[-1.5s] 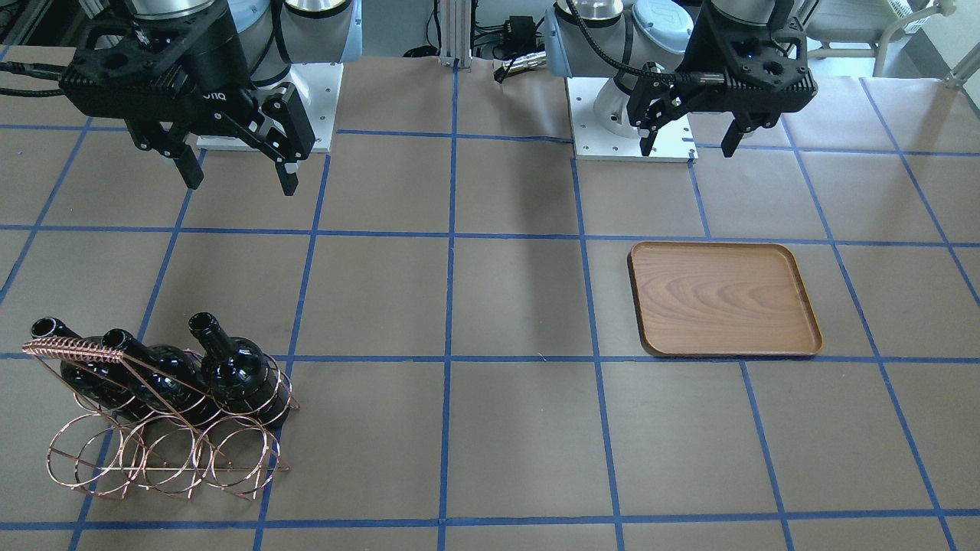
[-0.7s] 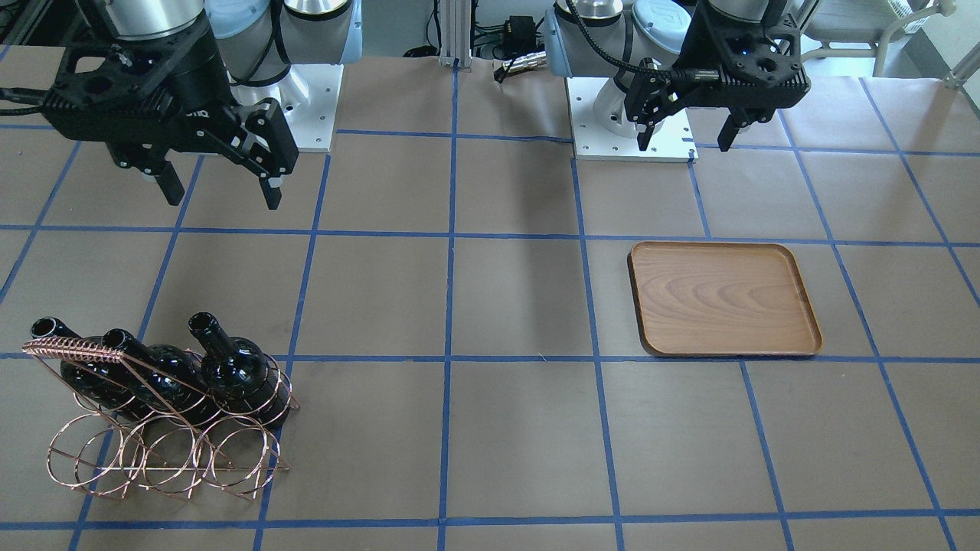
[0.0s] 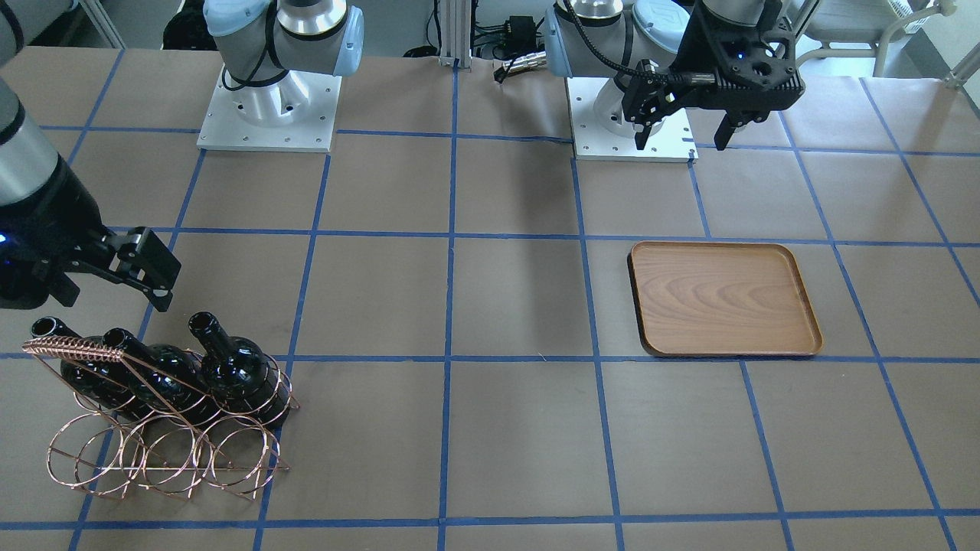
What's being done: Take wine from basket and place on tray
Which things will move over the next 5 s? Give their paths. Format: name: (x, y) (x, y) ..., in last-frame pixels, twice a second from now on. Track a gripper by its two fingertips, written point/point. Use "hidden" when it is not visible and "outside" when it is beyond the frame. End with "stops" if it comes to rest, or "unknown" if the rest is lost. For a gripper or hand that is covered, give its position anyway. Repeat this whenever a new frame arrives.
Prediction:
dark wine bottle: (165, 378) (160, 371) (155, 364) (150, 357) (161, 284) (238, 251) (365, 251) (485, 250) (517, 236) (550, 223) (566, 217)
robot's left gripper: (713, 146)/(641, 146) (712, 145)/(640, 145) (710, 140)/(639, 140) (712, 136)/(641, 137) (724, 141)/(653, 144) (744, 145)/(671, 151) (746, 133)/(674, 138) (745, 129)/(673, 135) (764, 138)/(693, 145) (782, 142)/(711, 147) (779, 146)/(708, 150)
robot's right gripper: (159, 299)/(72, 293) (164, 336)/(91, 332) (150, 340)/(119, 338) (118, 307)/(88, 304) (98, 208)/(65, 205) (196, 166)/(168, 162) (358, 199)/(334, 193) (496, 192)/(474, 186) (559, 173)/(539, 169) (574, 168)/(555, 164) (588, 158)/(539, 151)

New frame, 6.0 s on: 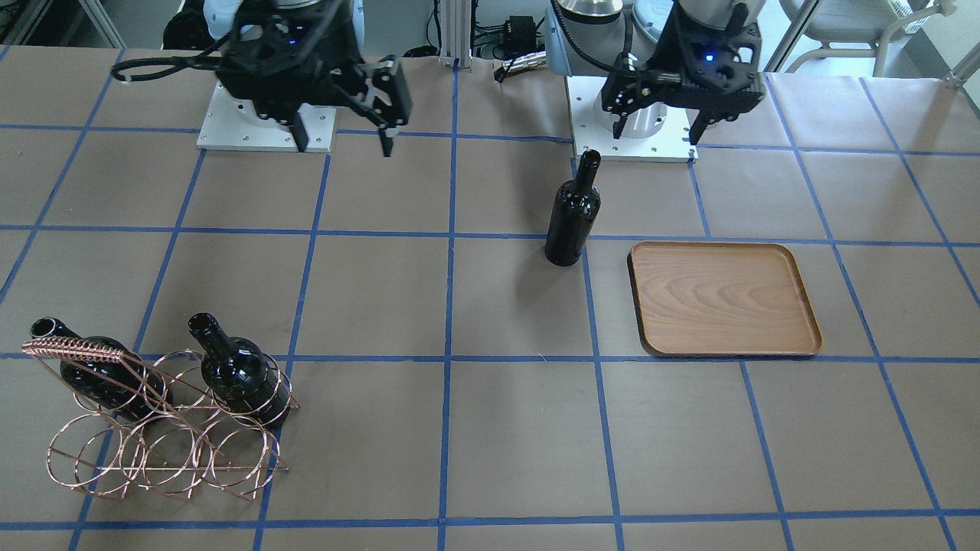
dark wine bottle: (573, 216) (573, 216) (573, 216) (573, 216) (573, 216) (573, 216) (573, 216) (572, 218) (570, 222) (594, 233) (640, 243)
robot's left gripper: (690, 141)/(621, 135) (634, 145)/(571, 134) (622, 173)/(563, 161) (618, 180)/(564, 171) (615, 177)/(563, 168) (611, 171)/(566, 163) (607, 171)/(568, 164) (598, 166)/(577, 162) (596, 165)/(578, 161) (613, 168)/(594, 164) (677, 181)/(657, 177)
robot's right gripper: (389, 151)/(312, 145) (291, 136)/(207, 132) (283, 135)/(198, 130) (278, 160)/(190, 156) (258, 160)/(168, 151) (282, 147)/(197, 142) (280, 141)/(195, 135) (285, 137)/(201, 132) (290, 132)/(209, 125) (296, 130)/(215, 123) (293, 140)/(210, 135)

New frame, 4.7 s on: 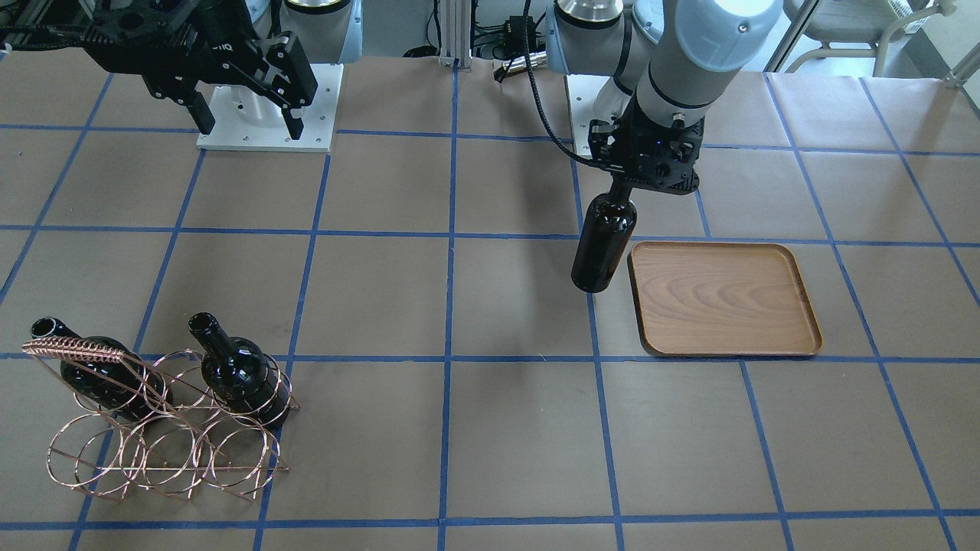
dark wine bottle: (605, 237) (664, 248) (724, 258) (752, 267) stops
robot's left gripper: (633, 173)/(613, 170) (712, 182)/(692, 178) (786, 188)/(766, 182) (805, 220)/(785, 213) (798, 218)/(779, 211) (797, 219)/(779, 212) (798, 218)/(777, 211) (825, 207)/(765, 189) (802, 176)/(734, 175) (742, 171)/(667, 169) (718, 167)/(642, 162)

